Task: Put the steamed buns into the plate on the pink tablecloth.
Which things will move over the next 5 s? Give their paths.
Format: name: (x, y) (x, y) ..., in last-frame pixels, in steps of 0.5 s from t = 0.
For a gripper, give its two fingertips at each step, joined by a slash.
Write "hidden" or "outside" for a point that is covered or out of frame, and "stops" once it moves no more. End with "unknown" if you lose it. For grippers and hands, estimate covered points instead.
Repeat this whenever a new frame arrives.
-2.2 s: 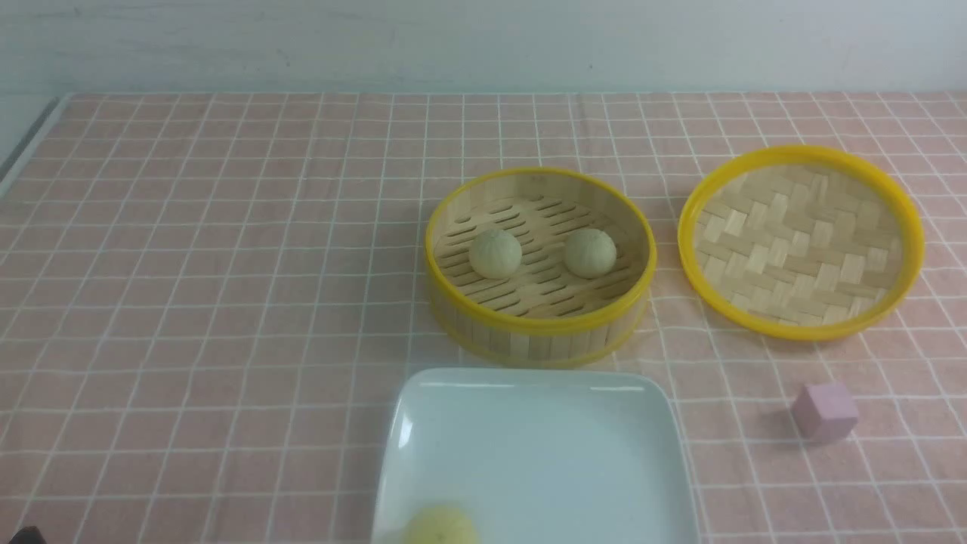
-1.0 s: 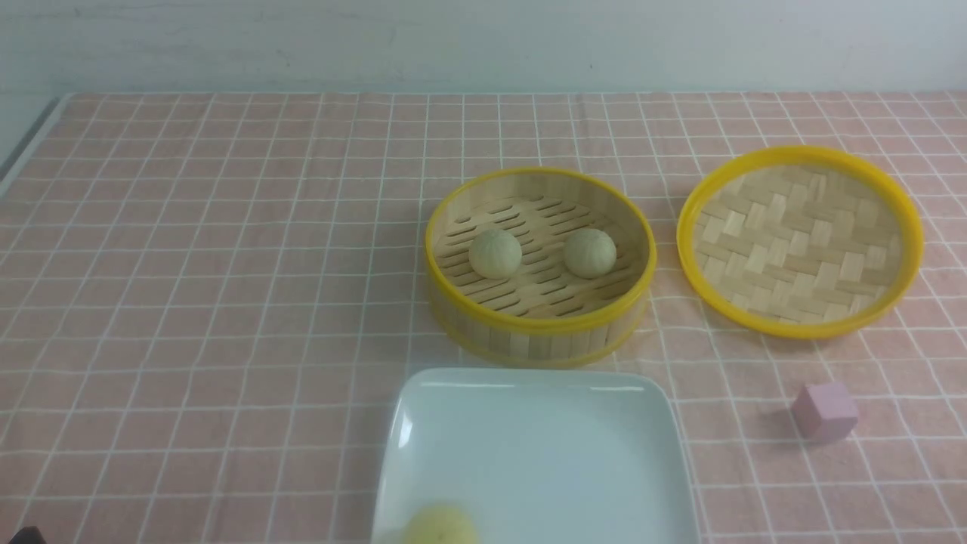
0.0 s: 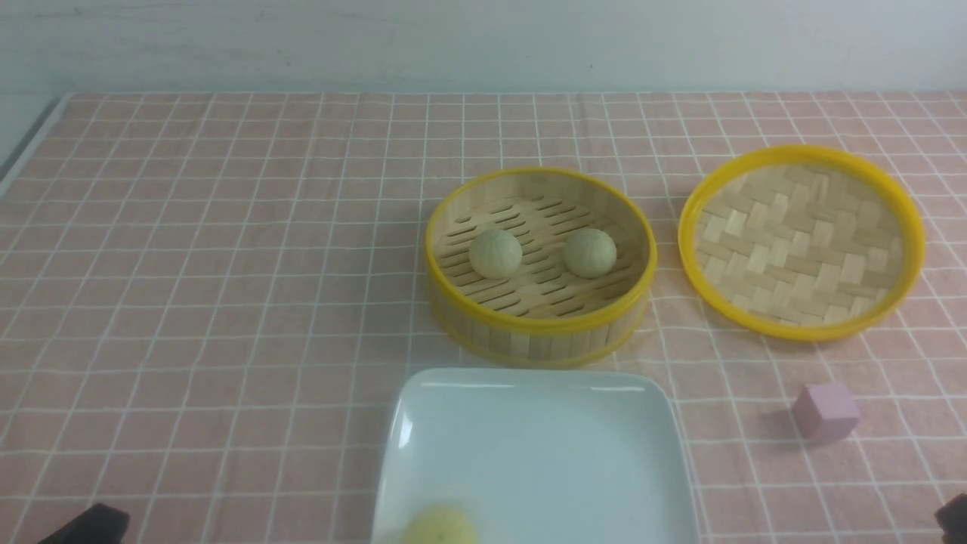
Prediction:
white steamed bun: (589, 252) (589, 252) (589, 252) (590, 253) (602, 252) (645, 306) (641, 468) (641, 487) stops
robot's left gripper: outside/(111, 519) (103, 524)/(103, 524) outside outside outside/(202, 542) outside outside (167, 501)/(182, 493) (236, 344)/(236, 344) (453, 279)/(463, 278) (488, 233)/(517, 234)
robot's right gripper: (951, 517)/(958, 537) outside (701, 512)/(711, 512) (592, 279)/(625, 275) (584, 254)/(598, 252) (659, 275)/(662, 274) (618, 479)/(636, 470) (700, 379)/(735, 361) (962, 509)/(963, 508) (965, 496)/outside (965, 495)/outside

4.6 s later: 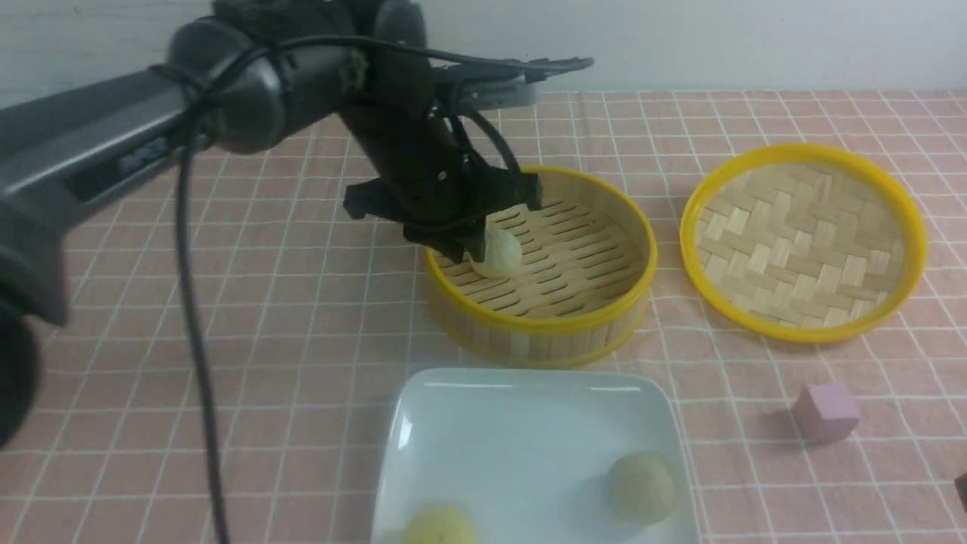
white steamed bun: (494, 252) (493, 256) (466, 289) (487, 398) (512, 457) stops
robot's left gripper: (463, 258)/(480, 258) (490, 242)/(508, 243) (473, 143)/(476, 144) (513, 418)/(518, 419) (510, 418)/(553, 425) (517, 409)/(554, 415) (520, 411)/(549, 416) (538, 408)/(566, 416) (483, 339)/(484, 339) (211, 393)/(211, 393) (303, 432)/(305, 433)
robot's right gripper: (965, 496)/outside outside outside outside outside outside outside outside outside stops

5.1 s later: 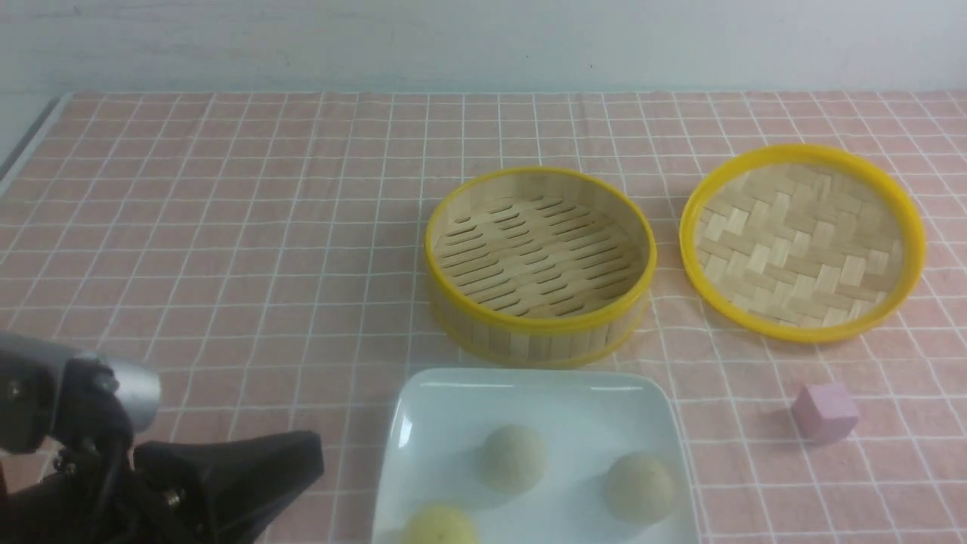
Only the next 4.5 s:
robot's left gripper: (307, 447)/(309, 448) (260, 461)/(264, 462) (59, 526)/(66, 526) outside outside stops

